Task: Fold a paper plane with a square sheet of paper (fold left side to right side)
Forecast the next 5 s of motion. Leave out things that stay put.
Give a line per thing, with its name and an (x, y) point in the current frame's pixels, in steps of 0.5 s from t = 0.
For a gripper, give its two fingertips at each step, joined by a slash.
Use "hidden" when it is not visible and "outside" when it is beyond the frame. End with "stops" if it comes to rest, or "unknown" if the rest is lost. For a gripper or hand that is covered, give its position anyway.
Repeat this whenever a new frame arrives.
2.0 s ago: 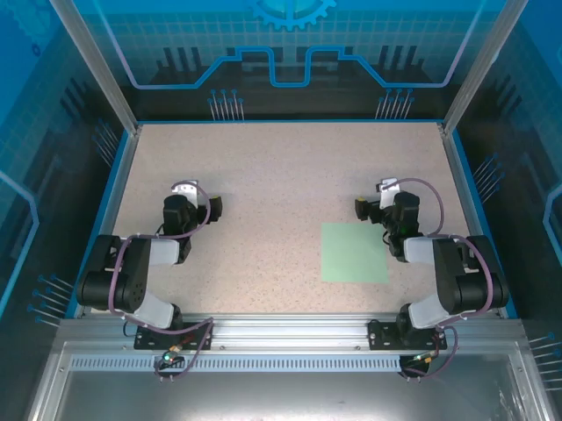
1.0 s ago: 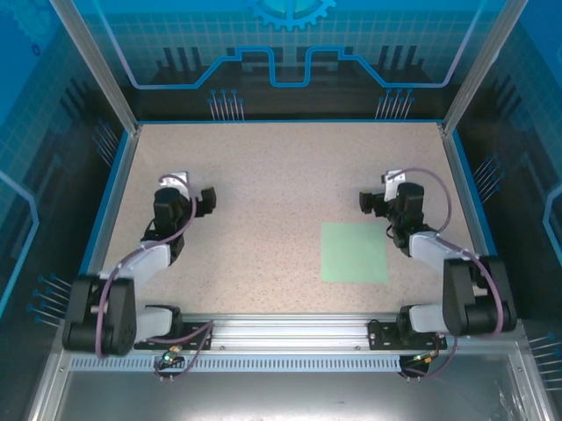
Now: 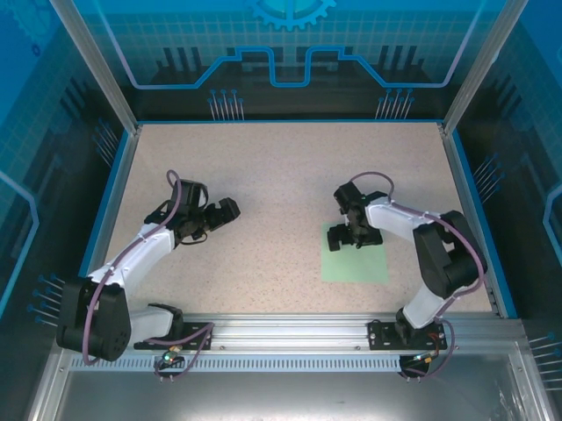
light green paper sheet: (354, 253) (325, 246) (311, 240) (311, 240) (311, 239) (306, 239) (304, 228) (313, 180) (304, 163) (304, 169) (303, 195)
robot's left gripper: (210, 225)/(235, 212) (210, 226)/(235, 212) (239, 231)/(258, 219) (275, 240)/(291, 232) (280, 242)/(295, 234) (278, 241)/(294, 234) (241, 213)/(257, 200) (248, 185)/(255, 172) (278, 180)/(284, 170) (281, 173)/(282, 171) (278, 187)/(278, 187)
robot's right gripper: (337, 247)/(367, 243) (300, 240)/(328, 234) (296, 228)/(325, 223) (323, 245)/(353, 243) (313, 244)/(341, 243) (311, 242)/(325, 242) (309, 233)/(314, 235) (314, 187)/(317, 188) (307, 177)/(307, 178) (307, 180)/(309, 182) (315, 195)/(324, 200)

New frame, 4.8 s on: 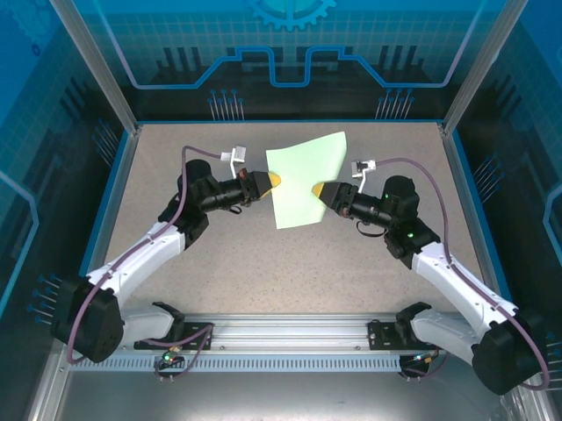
light green paper sheet: (304, 180) (303, 217) (294, 241) (298, 245) (302, 245) (303, 243) stops
robot's left gripper: (279, 180)/(279, 180) (275, 214)/(276, 214) (270, 233)/(270, 233) (276, 230)/(282, 226) (291, 228)/(297, 224) (297, 229)/(301, 226) (296, 229)/(299, 226) (286, 234)/(297, 228) (291, 243)/(300, 240) stops
robot's right gripper: (314, 189)/(318, 192) (328, 210)/(351, 216) (319, 245)/(322, 246) (314, 250)/(317, 251) (312, 231)/(324, 233) (305, 228)/(316, 232) (304, 235)/(304, 235) (315, 243)/(315, 243) (315, 243)/(317, 244) (327, 234)/(338, 236) (334, 233)/(346, 236)

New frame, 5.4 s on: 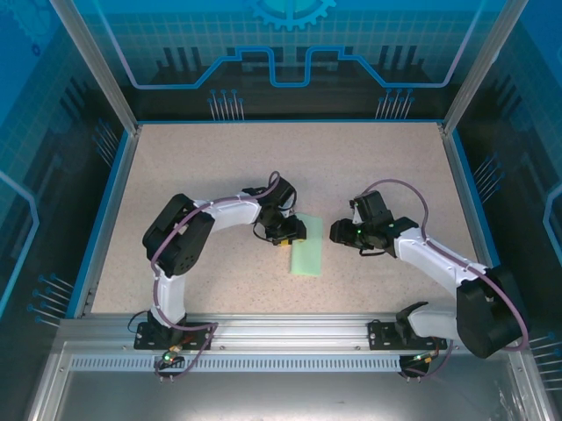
robot's left gripper: (291, 244)/(302, 241) (291, 244)/(303, 241) (291, 244)/(303, 242) (291, 244)/(303, 242) (291, 244)/(303, 241) (287, 230)/(299, 228) (300, 240)/(305, 239) (292, 245)/(296, 244) (291, 236)/(295, 235) (297, 248)/(301, 247) (297, 248)/(301, 247)
robot's right gripper: (333, 234)/(345, 237) (332, 235)/(344, 238) (328, 238)/(338, 241) (317, 243)/(318, 243) (315, 245)/(316, 245) (315, 245)/(316, 245) (314, 245)/(316, 245) (315, 245)/(316, 245) (314, 245)/(316, 245) (313, 245)/(314, 245) (304, 230)/(305, 230)

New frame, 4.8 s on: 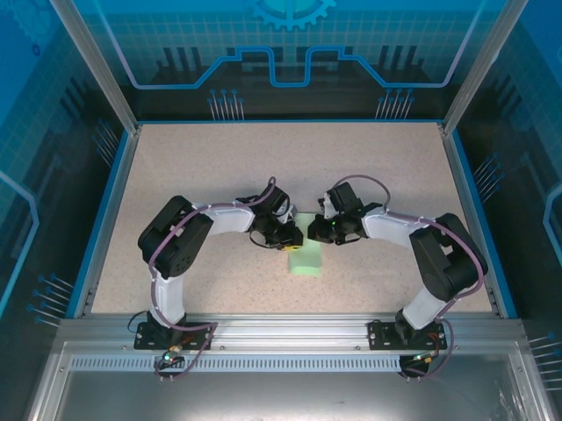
robot's left gripper: (297, 248)/(301, 247) (295, 250)/(300, 249) (291, 269)/(296, 269) (286, 279)/(292, 279) (294, 259)/(300, 258) (296, 260)/(302, 259) (296, 260)/(302, 259) (298, 256)/(305, 254) (299, 247)/(305, 246) (297, 235)/(302, 234) (288, 219)/(293, 217)
robot's right gripper: (309, 236)/(310, 237) (303, 232)/(304, 232) (303, 233)/(304, 233) (303, 233)/(303, 233) (302, 233)/(302, 233) (304, 217)/(311, 218) (314, 263)/(316, 264) stops

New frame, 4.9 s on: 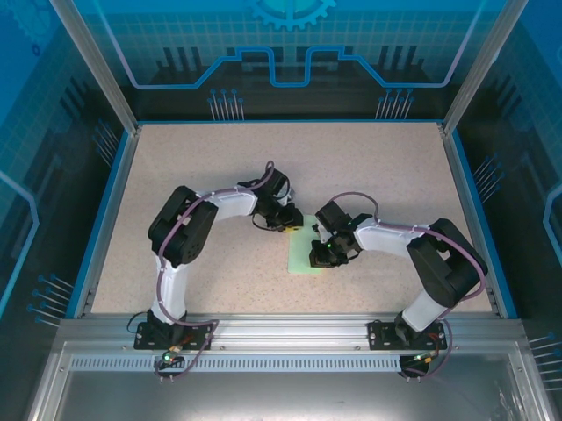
robot's left gripper: (295, 228)/(300, 227) (285, 212)/(290, 210) (292, 213)/(295, 211) (297, 218)/(299, 217) (284, 209)/(287, 207) (287, 241)/(291, 240) (290, 252)/(293, 250) stops
robot's right gripper: (314, 266)/(316, 266) (314, 266)/(315, 266) (314, 266)/(315, 266) (314, 266)/(316, 266) (313, 265)/(319, 265) (325, 235)/(344, 240) (323, 246)/(340, 253) (317, 249)/(331, 254) (312, 242)/(325, 247) stops

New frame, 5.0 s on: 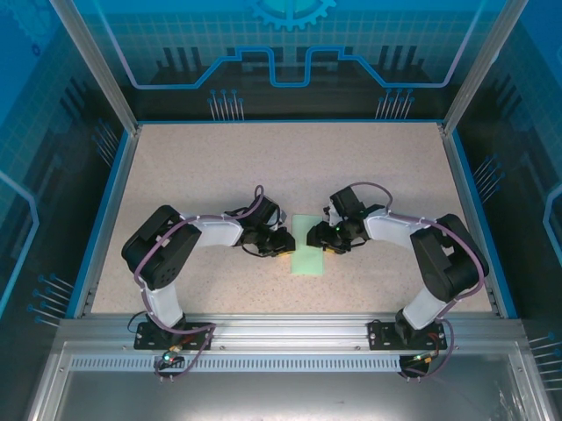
robot's left gripper: (290, 252)/(294, 251) (283, 249)/(293, 247) (291, 257)/(308, 269) (296, 253)/(317, 270) (301, 254)/(320, 272) (305, 259)/(311, 265) (306, 261)/(306, 261) (302, 255)/(302, 255) (299, 251)/(299, 251) (293, 252)/(293, 252) (295, 250)/(295, 250)
robot's right gripper: (309, 244)/(322, 249) (305, 239)/(317, 244) (304, 233)/(315, 238) (303, 230)/(313, 236) (302, 231)/(312, 236) (302, 228)/(311, 234) (301, 227)/(312, 233) (321, 204)/(336, 210) (328, 259)/(332, 260) (319, 267)/(323, 268) (321, 268)/(325, 269)

